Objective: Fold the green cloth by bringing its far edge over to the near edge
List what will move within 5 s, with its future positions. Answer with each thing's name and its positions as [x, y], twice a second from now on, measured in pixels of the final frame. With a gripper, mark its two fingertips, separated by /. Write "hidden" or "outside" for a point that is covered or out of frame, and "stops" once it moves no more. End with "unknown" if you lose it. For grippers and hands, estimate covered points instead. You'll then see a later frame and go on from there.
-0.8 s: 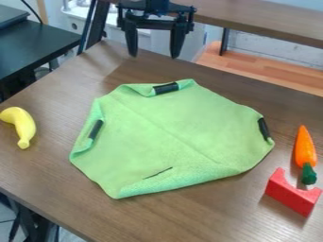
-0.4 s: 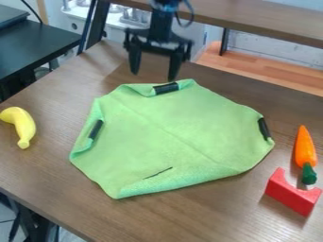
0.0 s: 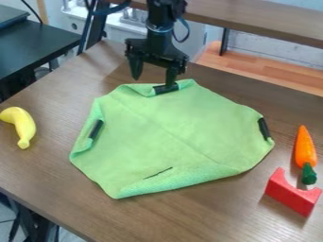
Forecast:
green cloth: [167, 137] [167, 137] [167, 137] [167, 137] [167, 137] [167, 137] [166, 135] [166, 132] [163, 139] [162, 143] [161, 146]
black robot gripper: [136, 80]/[169, 88] [138, 73]/[163, 83] [147, 73]/[167, 86] [155, 78]/[175, 92] [156, 82]/[174, 93] [158, 90]/[169, 95] [161, 92]/[166, 94] [151, 81]/[155, 83] [147, 105]/[151, 106] [144, 118]/[149, 120] [145, 132]/[149, 134]

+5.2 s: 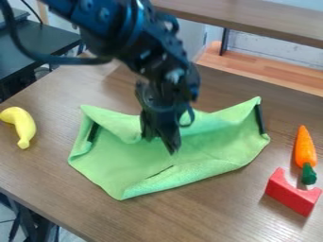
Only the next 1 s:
green cloth: [161, 148] [159, 152] [157, 156]
black robot gripper: [145, 138]/[150, 141] [143, 153]/[147, 156] [140, 168]/[145, 171]

